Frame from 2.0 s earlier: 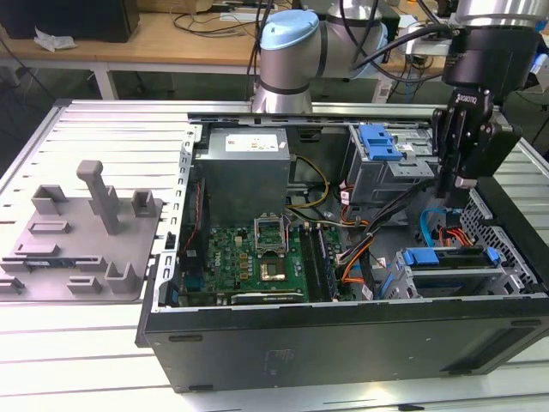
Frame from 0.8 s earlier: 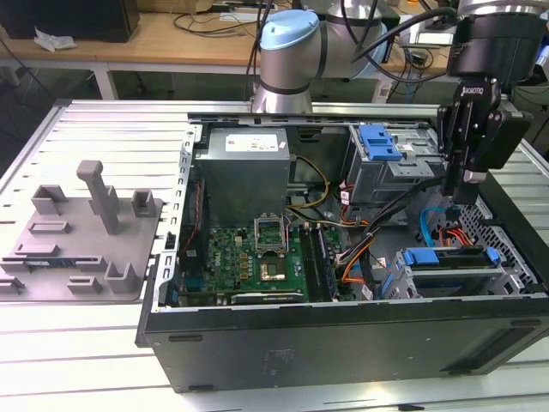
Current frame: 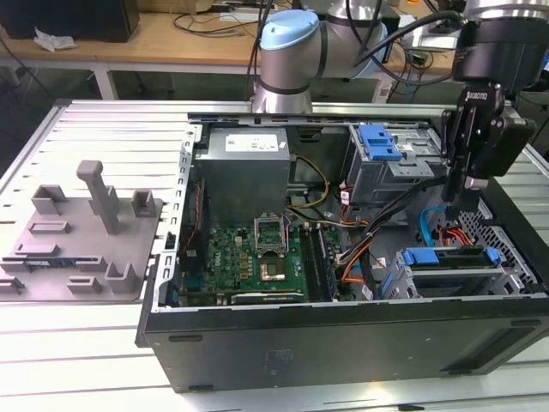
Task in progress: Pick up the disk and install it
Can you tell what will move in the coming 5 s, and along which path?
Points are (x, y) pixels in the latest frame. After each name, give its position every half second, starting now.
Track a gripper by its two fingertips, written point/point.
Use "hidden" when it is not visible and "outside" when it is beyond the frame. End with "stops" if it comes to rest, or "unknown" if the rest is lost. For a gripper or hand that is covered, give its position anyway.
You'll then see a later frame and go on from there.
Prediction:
gripper: (452, 201)/(463, 209) (451, 202)/(461, 210) (450, 203)/(460, 212) (448, 206)/(458, 215) (446, 206)/(456, 215) (448, 209)/(452, 213) (448, 210)/(452, 213) (449, 210)/(451, 212) (452, 215)/(454, 217) (459, 219)/(461, 221) (449, 212)/(451, 215)

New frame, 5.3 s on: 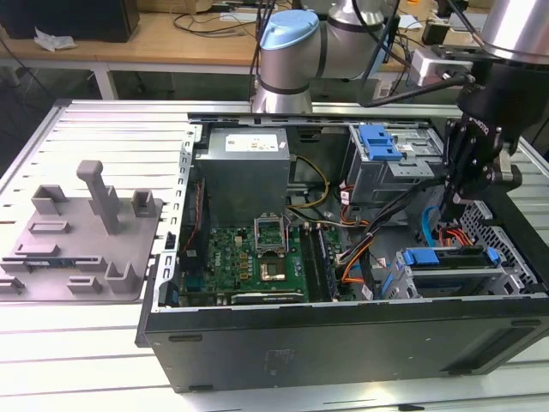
blue SATA cable: (435, 220) (435, 221) (436, 221) (436, 222) (437, 223) (438, 225) (439, 227) stops
gripper: (447, 210)/(448, 213) (448, 211)/(450, 215) (447, 211)/(449, 214) (447, 211)/(449, 215) (451, 218)/(453, 222) (455, 226)/(457, 230) (457, 232)/(459, 236) (458, 234)/(460, 238) stops

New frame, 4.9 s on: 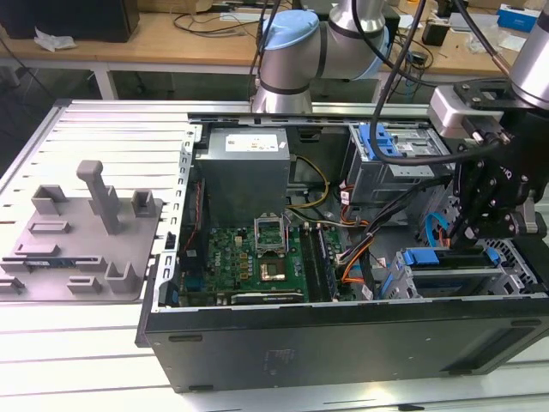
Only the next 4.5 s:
gripper: (457, 237)/(459, 242) (457, 238)/(458, 243) (456, 240)/(458, 244) (455, 241)/(457, 246) (454, 243)/(456, 247) (453, 241)/(456, 248) (464, 217)/(471, 231) (469, 217)/(471, 219) stops

